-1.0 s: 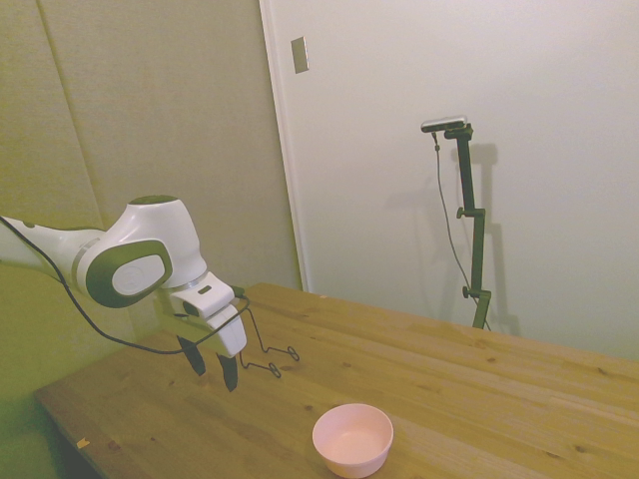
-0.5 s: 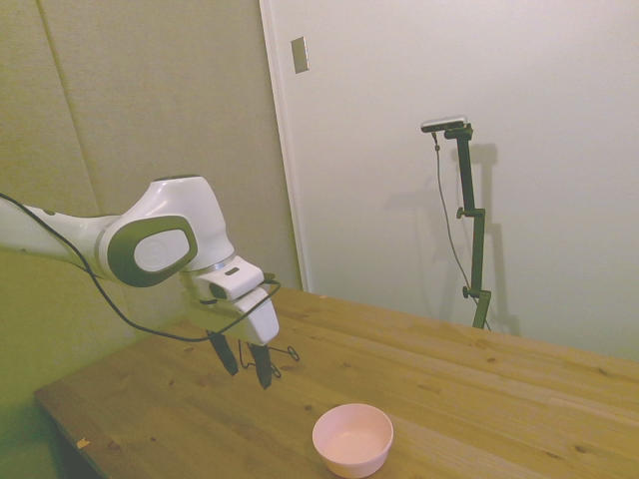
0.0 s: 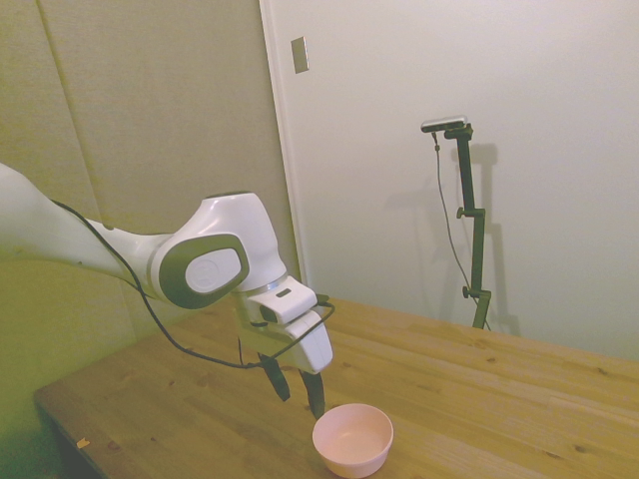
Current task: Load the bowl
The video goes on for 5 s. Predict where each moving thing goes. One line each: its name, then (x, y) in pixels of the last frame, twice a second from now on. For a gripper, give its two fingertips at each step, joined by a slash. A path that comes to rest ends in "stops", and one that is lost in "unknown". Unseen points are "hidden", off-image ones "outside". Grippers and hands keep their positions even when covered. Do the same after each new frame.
pink bowl: (352, 440) (352, 440) (352, 440) (352, 440) (358, 438) (338, 385) (289, 301) (279, 307) (270, 313) (265, 319) (264, 326)
gripper: (316, 409)/(285, 394) (345, 430)/(316, 412) (350, 437)/(324, 421) (342, 432)/(329, 424) (337, 421)/(335, 419) (313, 355)/(313, 355) (270, 288)/(270, 288) (253, 283)/(253, 283) (249, 290)/(249, 290) (250, 296)/(250, 296) (249, 302)/(249, 302)

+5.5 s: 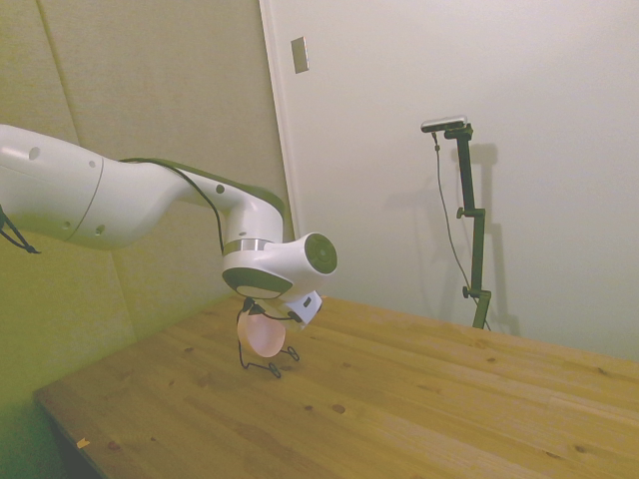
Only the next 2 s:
gripper: (248, 310)/(248, 310) (250, 316)/(250, 316) (249, 317)/(249, 317) (251, 319)/(246, 315) (262, 317)/(247, 303)

